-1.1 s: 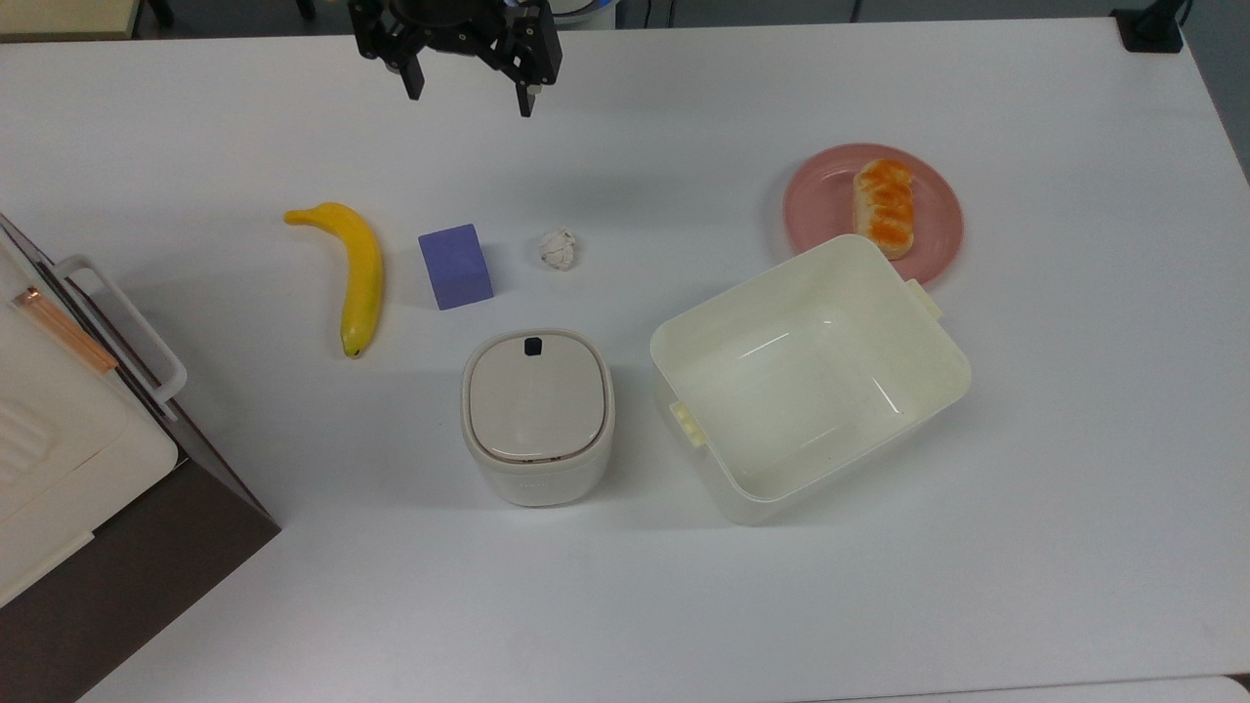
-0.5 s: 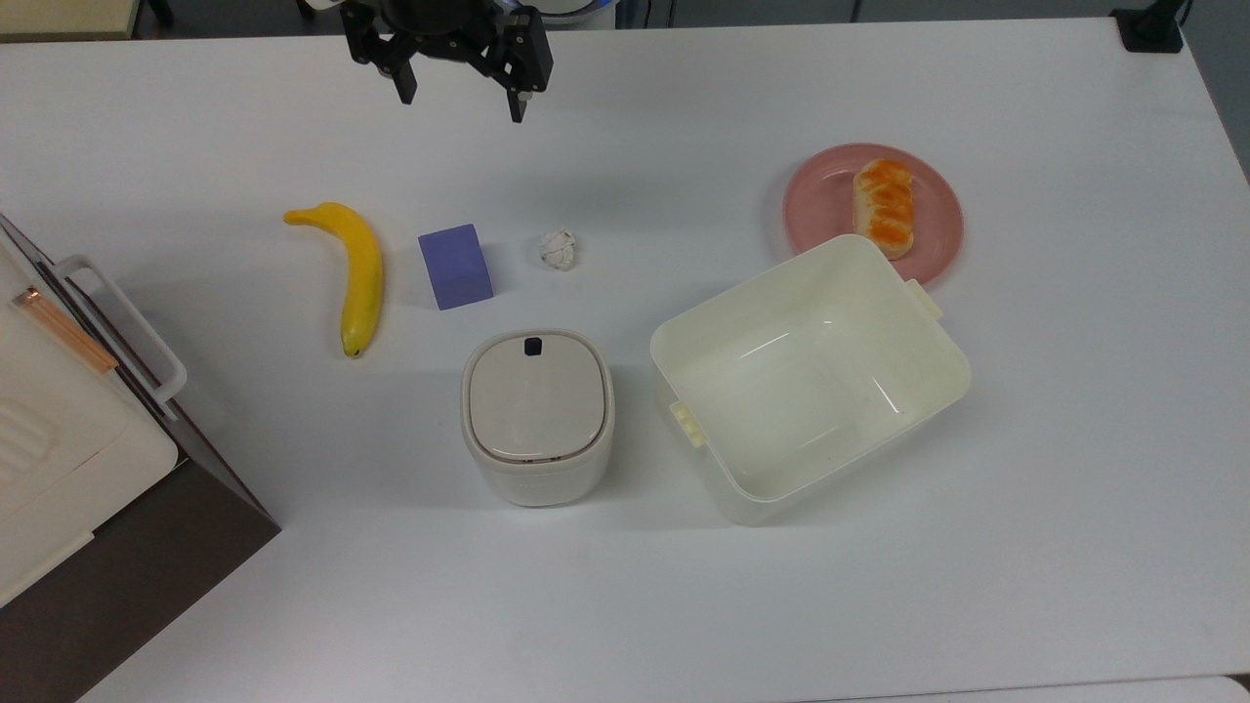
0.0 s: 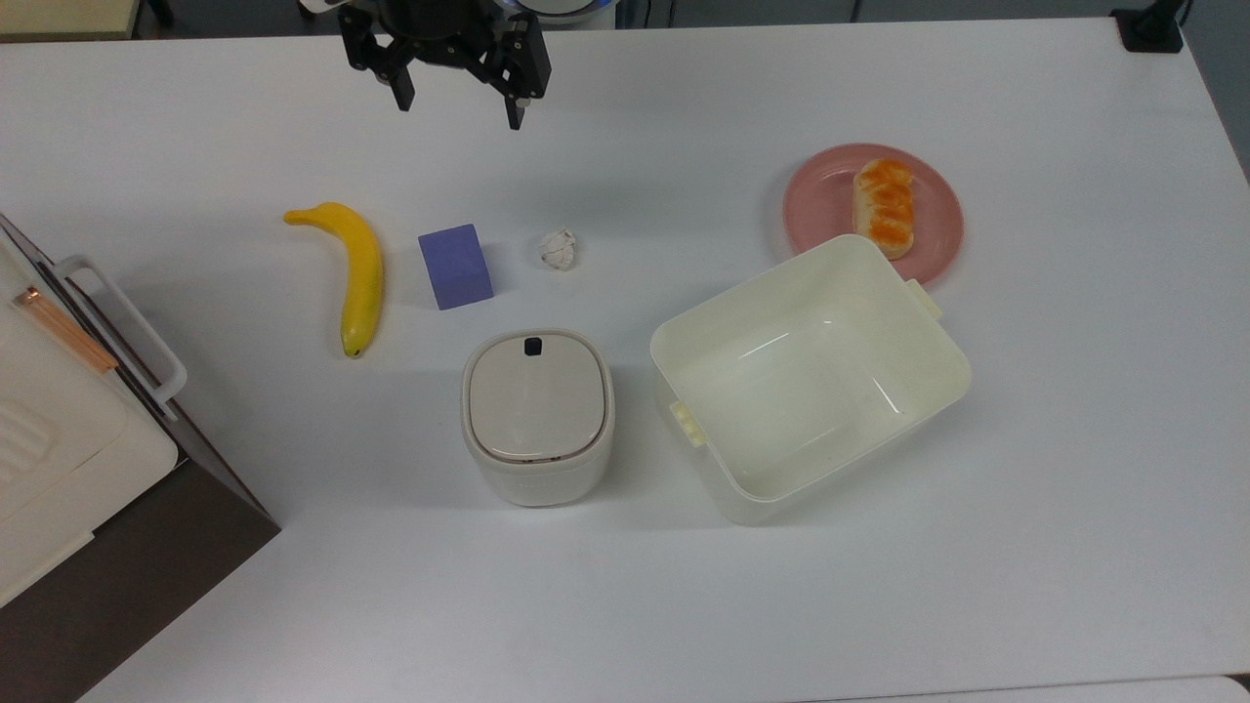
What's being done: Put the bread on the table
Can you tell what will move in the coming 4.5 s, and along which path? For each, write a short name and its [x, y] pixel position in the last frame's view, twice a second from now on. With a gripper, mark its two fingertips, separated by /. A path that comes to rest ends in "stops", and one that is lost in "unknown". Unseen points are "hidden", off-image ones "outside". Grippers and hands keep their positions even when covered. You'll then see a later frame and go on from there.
golden bread roll: [883, 207] [883, 207] [883, 207] [883, 207] [883, 207] [879, 207] [838, 210] [690, 224] [577, 258] [592, 250]
crumpled white paper ball: [559, 250] [559, 250] [559, 250] [559, 250] [559, 250] [559, 250] [559, 250] [549, 252] [519, 258] [518, 260]
gripper: [410, 102]/[512, 121] [430, 111]/[531, 128] [632, 132]/[733, 133] [800, 137]/[891, 139] [845, 184]/[924, 188] [855, 204]/[904, 207] [851, 205]/[859, 205] [653, 217]/[698, 215] [556, 220]/[643, 218] [446, 174]/[546, 176]

